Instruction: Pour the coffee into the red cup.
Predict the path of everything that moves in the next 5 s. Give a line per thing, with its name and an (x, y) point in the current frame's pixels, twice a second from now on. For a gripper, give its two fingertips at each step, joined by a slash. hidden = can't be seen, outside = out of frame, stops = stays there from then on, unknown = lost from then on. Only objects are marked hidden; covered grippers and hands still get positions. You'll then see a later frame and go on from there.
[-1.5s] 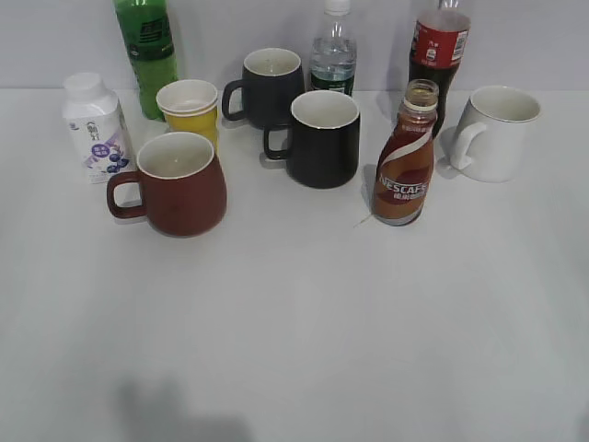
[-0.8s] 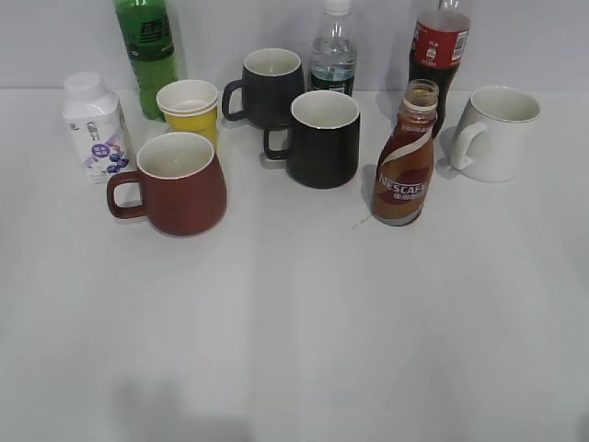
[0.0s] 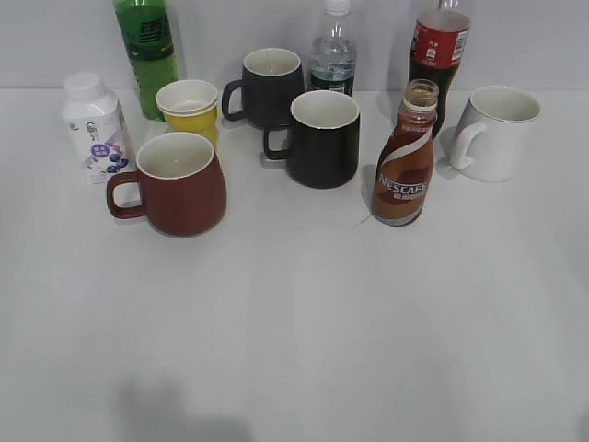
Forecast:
red mug: (175, 184) (175, 184) (175, 184) (175, 184) (175, 184) (175, 184) (176, 182) (178, 181) (175, 182) (213, 197) (238, 213)
robot's left gripper: outside outside outside (29, 212)/(58, 216) (66, 195)/(95, 200) (99, 194)/(127, 200) (110, 178)/(136, 183) (133, 169)/(144, 172) (131, 164)/(137, 165) (172, 168)/(177, 171) (200, 175)/(205, 178)
robot's right gripper: outside outside outside (525, 183)/(587, 170) (482, 135)/(542, 125) (477, 129)/(537, 120) (478, 124)/(538, 115) (440, 171)/(492, 156) (397, 192)/(448, 175) (371, 178)/(417, 164) (371, 181)/(408, 170)

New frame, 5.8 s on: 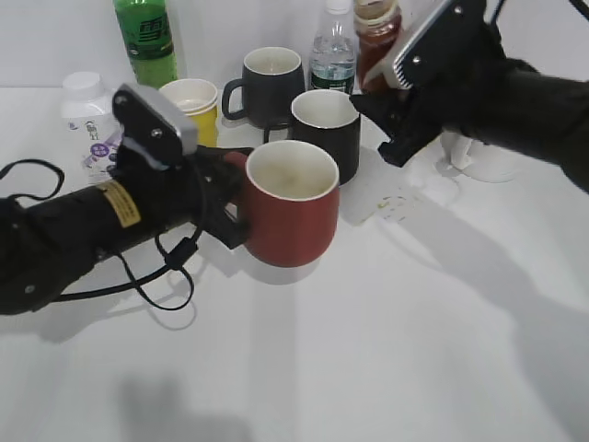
red mug: (285, 203) (299, 209) (307, 198) (310, 212) (305, 225) (303, 230) (303, 230) (302, 227) (302, 223) (257, 204) (211, 186)
brown Nescafe coffee bottle: (386, 64) (389, 88) (383, 96) (380, 96) (377, 98) (373, 98) (368, 96) (365, 91) (364, 85) (384, 68) (405, 52)
robot's left gripper: (253, 158)/(258, 162) (270, 163)/(274, 167) (280, 150)/(284, 154) (286, 160)/(289, 165) (286, 169)/(290, 173) (281, 177)/(285, 181) (281, 177)/(285, 181) (280, 172)/(284, 176) (279, 170)/(283, 174) (273, 160)/(277, 164) (188, 150)/(194, 152)
robot's right gripper: (358, 99)/(391, 59) (362, 114)/(378, 64) (367, 115)/(372, 63) (369, 115)/(369, 63) (371, 111)/(366, 61) (369, 102)/(362, 53) (367, 95)/(358, 47) (363, 84)/(354, 36) (363, 88)/(357, 37) (353, 113)/(362, 59) (365, 71)/(401, 33)

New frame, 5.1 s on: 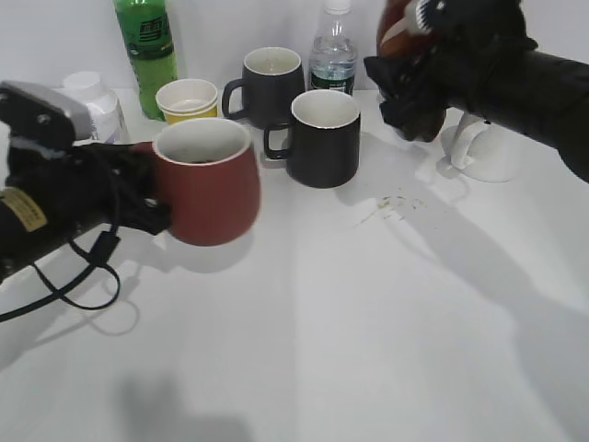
brown Nescafe coffee bottle: (410, 48) (426, 92) (433, 124) (426, 138) (418, 148) (415, 153) stops
robot's left gripper: (166, 151)/(171, 153) (133, 167)/(138, 168) (149, 161)/(154, 162) (132, 160)/(160, 167) (118, 190)/(149, 197) (88, 187)/(121, 193) (10, 258)/(47, 267) outside stops
robot's right gripper: (373, 65)/(413, 35) (399, 133)/(441, 122) (395, 154)/(436, 144) (393, 162)/(433, 152) (376, 177)/(418, 164) (388, 195)/(439, 180) (468, 240)/(523, 230) outside outside stops

